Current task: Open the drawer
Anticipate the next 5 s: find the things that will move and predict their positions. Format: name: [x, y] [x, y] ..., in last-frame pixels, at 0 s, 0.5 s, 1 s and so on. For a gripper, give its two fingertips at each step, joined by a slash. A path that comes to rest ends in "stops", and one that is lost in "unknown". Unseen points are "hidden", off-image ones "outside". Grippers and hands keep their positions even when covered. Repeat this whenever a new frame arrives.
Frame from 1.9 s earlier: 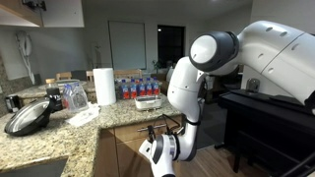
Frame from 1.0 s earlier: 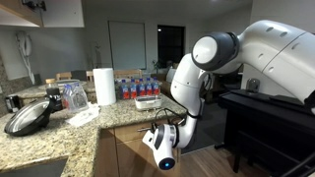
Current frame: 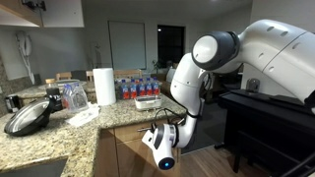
gripper: [152, 125]/[153, 127] [152, 125]/[153, 127] [152, 125]/[153, 127] [153, 126]/[153, 128] [151, 131]/[152, 132] [143, 147]/[143, 148] [145, 141]/[145, 147] [147, 130]/[147, 141] [148, 124]/[149, 134] [150, 124]/[150, 128] [149, 126]/[150, 128]

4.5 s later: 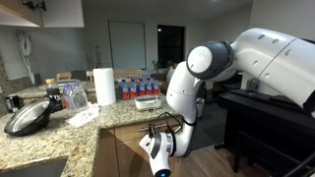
gripper: [150, 124]/[150, 128] [149, 126]/[150, 128] [149, 126]/[150, 128] [149, 126]/[150, 128] [149, 126]/[150, 128] [149, 126]/[150, 128] [149, 126]/[150, 128] [149, 126]/[150, 128] [150, 126]/[150, 128] [150, 127]/[150, 129] [148, 131]/[149, 132]

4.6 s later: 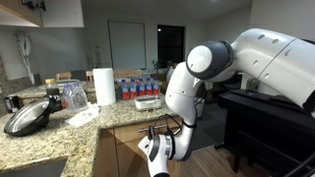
gripper: [150, 127]/[150, 129] [146, 135]/[146, 137] [142, 145]/[142, 146] [147, 134]/[148, 142] [150, 125]/[152, 138] [152, 120]/[155, 133] [152, 122]/[155, 135] [152, 125]/[154, 135] [152, 126]/[153, 129] stops

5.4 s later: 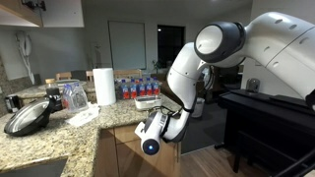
wooden drawer with metal handle: [149, 129] [149, 130] [149, 130] [149, 131] [150, 132] [152, 136] [153, 138] [154, 139] [154, 140] stops
gripper: [152, 126]/[152, 128] [152, 127]/[152, 129] [152, 127]/[153, 129] [152, 128]/[153, 130] [153, 129]/[154, 131] [157, 136]/[157, 138] [158, 138]/[159, 140] [159, 140]/[160, 142] [160, 141]/[160, 143] [161, 142]/[161, 145] [162, 144]/[162, 146]

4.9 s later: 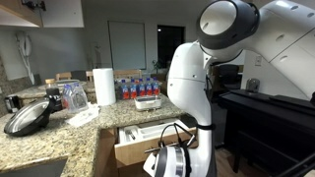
gripper: [162, 144]/[162, 146] [162, 145]/[163, 147] [157, 149]/[159, 154] [150, 155]/[155, 170] [142, 168]/outside [138, 158]/outside [135, 144]/[146, 162] [137, 132]/[145, 149] [139, 131]/[143, 150] [153, 138]/[156, 158] [164, 150]/[166, 169]

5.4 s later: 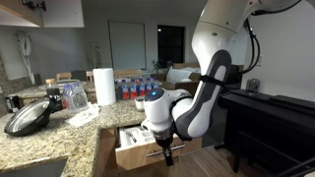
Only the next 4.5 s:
gripper: [166, 147]/[170, 164] [164, 147]/[172, 161] [162, 147]/[172, 160] [161, 147]/[173, 158] [159, 148]/[171, 159] [159, 148]/[170, 160] [157, 149]/[167, 161] stops

